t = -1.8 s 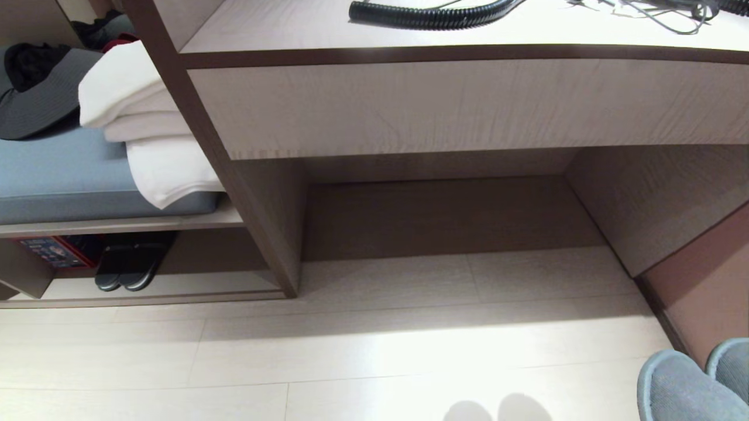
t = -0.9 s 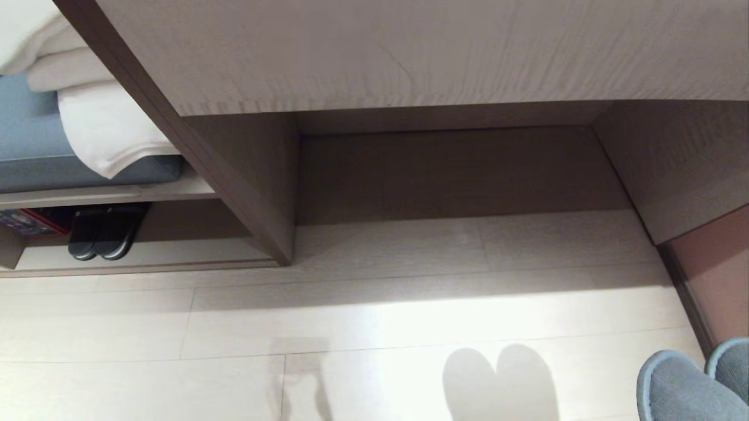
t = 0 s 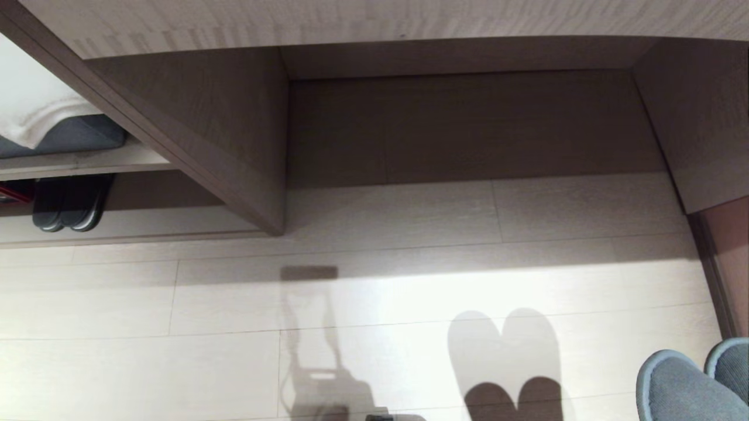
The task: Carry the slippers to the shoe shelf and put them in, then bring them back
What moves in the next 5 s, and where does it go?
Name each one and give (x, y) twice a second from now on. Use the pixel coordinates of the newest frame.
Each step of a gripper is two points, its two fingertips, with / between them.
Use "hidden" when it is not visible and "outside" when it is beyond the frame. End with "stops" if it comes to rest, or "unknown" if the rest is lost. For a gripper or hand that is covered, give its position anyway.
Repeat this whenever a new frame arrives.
grey fabric slipper: (693, 395) (694, 394) (695, 393) (695, 393) (695, 393) (704, 389) (712, 375) (696, 288) (632, 204) (577, 168) (548, 174)
grey fabric slipper: (735, 374) (735, 374) (735, 374) (735, 374) (735, 374) (739, 360) (742, 331) (728, 222) (688, 174) (644, 152) (613, 153)
robot's right gripper: outside outside outside outside outside outside outside (738, 251)/(741, 251) (624, 157)/(626, 156) (605, 135)/(607, 135) (571, 143)/(581, 144)

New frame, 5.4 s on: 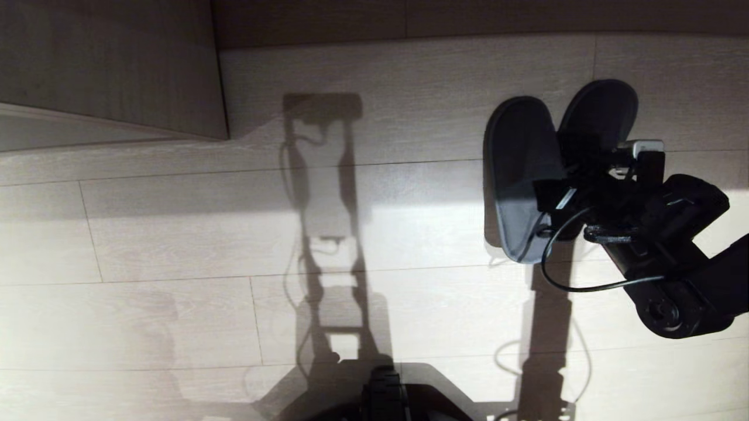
grey fabric slipper: (525, 179) (514, 206) (515, 207) (517, 202) (516, 201) (516, 201) (516, 200) (512, 188) (507, 177) stops
robot's right gripper: (549, 164)/(583, 164) (536, 193)/(582, 192) (535, 199)/(584, 198) (535, 208)/(586, 207) (543, 223)/(598, 218) (540, 226)/(572, 221) (541, 238)/(543, 238) (514, 206)/(516, 206) (524, 183)/(526, 183) (540, 188)/(542, 188) (566, 192)/(567, 191)

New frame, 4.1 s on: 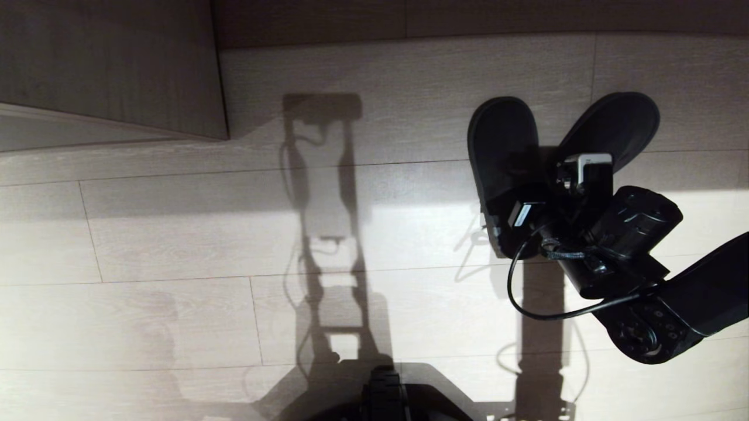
grey fabric slipper: (594, 153) (594, 154) (594, 154) (592, 156) (591, 160) (589, 163) (593, 165) (597, 167) (601, 166) (607, 156) (612, 144)
robot's right gripper: (527, 181)/(529, 181) (544, 188)/(546, 188) (564, 192)/(566, 192) (540, 173)/(541, 173) (539, 188)/(540, 188) (557, 200)/(559, 200) (585, 205)/(587, 204) (603, 188)/(605, 188) (615, 178)/(617, 178) (643, 163)/(645, 163) (646, 167)/(648, 167)

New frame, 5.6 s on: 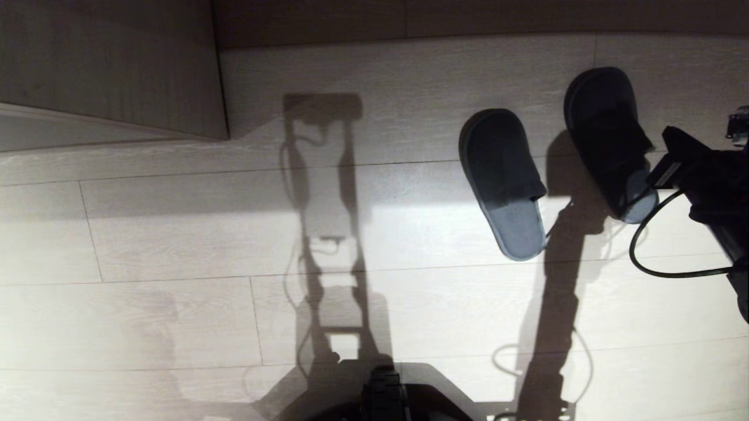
grey fabric slipper: (612, 144) (609, 146) (598, 150) (576, 156) (565, 158) stops
robot's right gripper: (670, 135)/(672, 135) (636, 131)/(638, 131) (619, 142)/(621, 142) (601, 145)/(602, 145) (586, 156)/(587, 156) (587, 151)/(588, 151) (624, 143)/(626, 142) (677, 170)/(680, 170) outside outside outside

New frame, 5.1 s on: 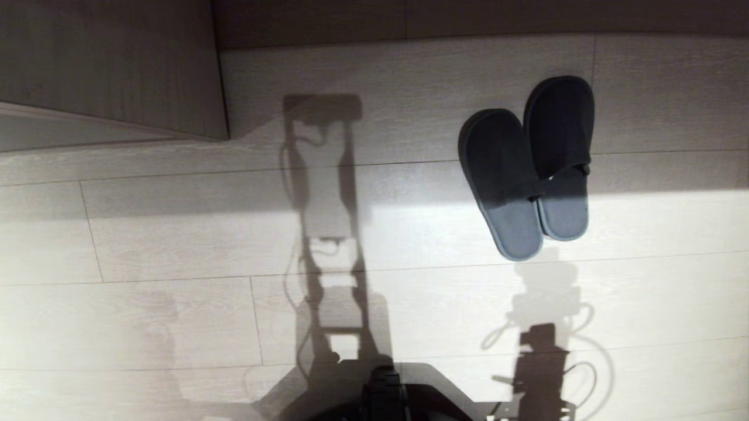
grey fabric slipper: (501, 182) (492, 193) (481, 210) (471, 228) (464, 244) (457, 260) (452, 276) (448, 292) (445, 308) (443, 325) (442, 342)
grey fabric slipper: (561, 157) (545, 169) (527, 189) (511, 208) (501, 226) (490, 243) (483, 260) (477, 276) (472, 293) (469, 310) (467, 327)

